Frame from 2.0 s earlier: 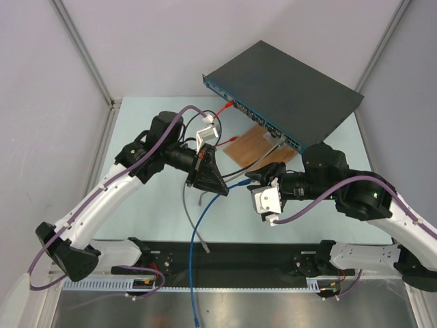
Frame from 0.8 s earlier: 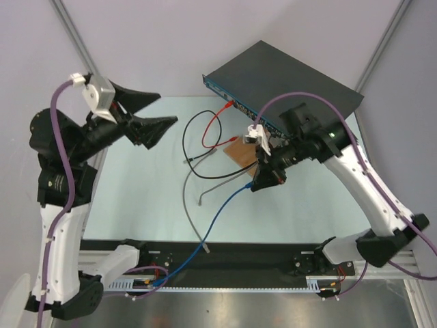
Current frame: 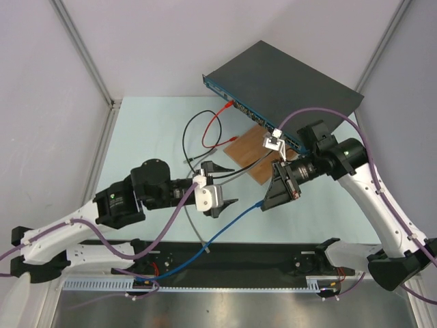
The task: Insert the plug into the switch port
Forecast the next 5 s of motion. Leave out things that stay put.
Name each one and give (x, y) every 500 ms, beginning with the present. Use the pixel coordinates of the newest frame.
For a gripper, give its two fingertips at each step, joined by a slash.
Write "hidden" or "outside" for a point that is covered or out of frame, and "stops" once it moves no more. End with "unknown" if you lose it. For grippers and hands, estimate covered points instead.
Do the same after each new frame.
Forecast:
blue ethernet cable: (205, 247) (213, 257) (209, 267) (207, 267) (211, 247) (220, 213) (221, 202) (212, 189) (202, 188) (207, 186) (211, 185)
robot's left gripper: (235, 171)/(238, 198) (187, 117)/(205, 132) (175, 128)/(195, 132) (166, 130)/(186, 128) (165, 140)/(184, 137) (166, 139)/(184, 136) (180, 129)/(199, 140) (216, 149)/(224, 172) (234, 163)/(237, 180) (242, 169)/(243, 176) (244, 174)/(244, 174)
robot's right gripper: (262, 207)/(262, 207) (274, 215)/(274, 215) (268, 220)/(268, 220) (248, 231)/(248, 231) (269, 211)/(269, 211) (282, 192)/(282, 192) (257, 185)/(257, 185) (248, 177)/(248, 177) (247, 177)/(247, 177) (247, 177)/(247, 177) (255, 165)/(258, 163)

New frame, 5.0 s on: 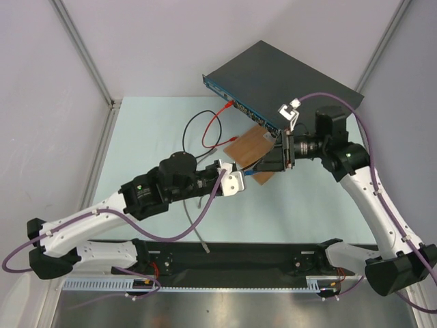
blue ethernet cable: (210, 185) (224, 183) (235, 176) (241, 171) (244, 169) (244, 169) (246, 168) (249, 168) stops
robot's left gripper: (244, 174)/(244, 174) (258, 172)/(258, 172) (273, 171)/(273, 171) (281, 159)/(281, 159) (279, 155)/(279, 155) (281, 156)/(281, 156) (282, 155)/(282, 155) (284, 152)/(284, 152) stops
robot's right gripper: (253, 168)/(256, 165) (287, 137)/(301, 128) (325, 134)/(336, 144) (319, 135)/(326, 146) (315, 137)/(320, 144) stops

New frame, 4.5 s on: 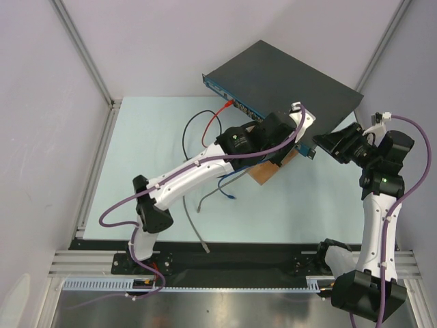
grey ethernet cable: (184, 198) (184, 198) (184, 198) (184, 198) (184, 198) (184, 198) (184, 198) (184, 198) (185, 199) (188, 200) (171, 190)
robot's left gripper: (284, 150)/(284, 150) (284, 152)/(284, 152) (284, 150)/(284, 150) (284, 152)/(284, 152) (283, 151)/(289, 156) (257, 146)/(273, 168) (159, 139)/(171, 137) (177, 180)/(189, 178) (186, 175)/(195, 174) (189, 178)/(189, 178) (166, 170)/(166, 170)
robot's right gripper: (313, 137)/(318, 143) (313, 137)/(317, 143) (313, 137)/(318, 142) (313, 138)/(318, 143) (314, 138)/(318, 143) (311, 143)/(321, 150) (323, 137)/(335, 142) (327, 132)/(339, 138) (328, 133)/(341, 140) (329, 132)/(342, 139) (332, 127)/(345, 132)

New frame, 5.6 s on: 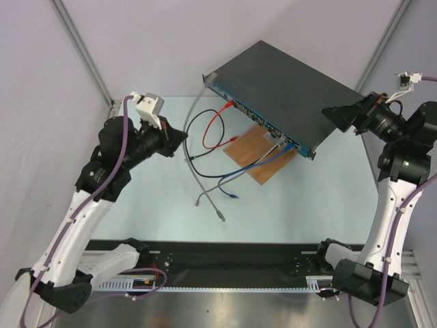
grey ethernet cable: (186, 142) (215, 152) (218, 153) (219, 155) (222, 159) (224, 161) (221, 168) (214, 178) (216, 214) (219, 209) (221, 209)
robot's left gripper: (186, 133)/(186, 133) (217, 153)/(217, 153) (219, 150)/(219, 150) (222, 153)/(222, 153) (218, 139)/(231, 159) (252, 141)/(261, 161) (254, 144)/(255, 145) (249, 151)/(249, 151) (261, 180)/(261, 180) (263, 187)/(263, 187) (264, 187)/(264, 187)
robot's right gripper: (323, 109)/(335, 108) (289, 119)/(297, 109) (280, 120)/(284, 117) (273, 121)/(273, 121) (273, 123)/(273, 123) (269, 126)/(269, 126) (267, 136)/(267, 136) (307, 109)/(316, 100) (287, 156)/(290, 138) (279, 169)/(281, 151) (272, 168)/(272, 162)

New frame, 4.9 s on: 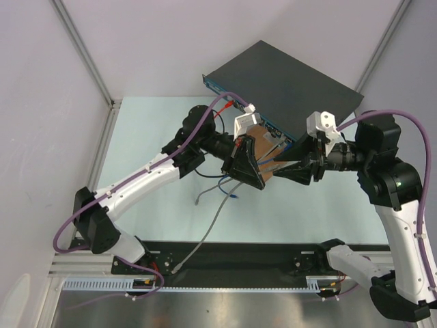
grey ethernet cable: (221, 208) (222, 207) (224, 202) (226, 198) (229, 193) (227, 191) (238, 197) (243, 198) (246, 194) (248, 191) (251, 186)
robot's left gripper: (264, 187)/(264, 187) (267, 172)/(264, 178) (249, 135)/(257, 154) (257, 150)/(262, 169) (265, 160)/(267, 169) (267, 164)/(267, 164) (278, 163)/(278, 163) (279, 164)/(279, 164) (280, 156)/(280, 156) (282, 154)/(282, 154) (288, 148)/(288, 148)
robot's right gripper: (273, 171)/(274, 159) (271, 166)/(271, 166) (279, 162)/(279, 162) (278, 157)/(278, 157) (275, 160)/(275, 160) (275, 160)/(274, 160) (312, 127)/(320, 129) (317, 134)/(328, 142) (316, 134)/(325, 144) (315, 136)/(322, 141) (307, 138)/(310, 137)

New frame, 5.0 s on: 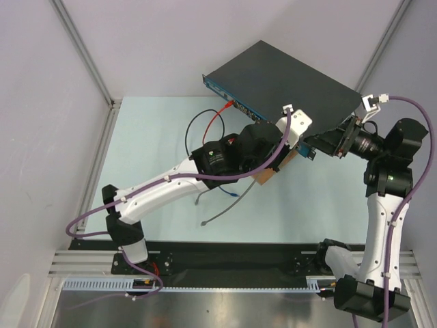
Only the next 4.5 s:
robot's left gripper: (288, 147)/(288, 147) (288, 147)/(288, 147) (288, 145)/(288, 145) (288, 150)/(288, 151) (286, 146)/(291, 152) (283, 153)/(286, 157) (285, 149)/(288, 153) (286, 150)/(288, 151) (286, 152)/(286, 152) (273, 164)/(273, 164)
robot's right gripper: (305, 138)/(308, 138) (299, 134)/(300, 136) (299, 134)/(299, 136) (297, 133)/(297, 133) (296, 134)/(296, 134) (300, 132)/(300, 132) (298, 133)/(298, 133) (298, 134)/(298, 134) (299, 131)/(300, 137) (311, 131)/(319, 134)

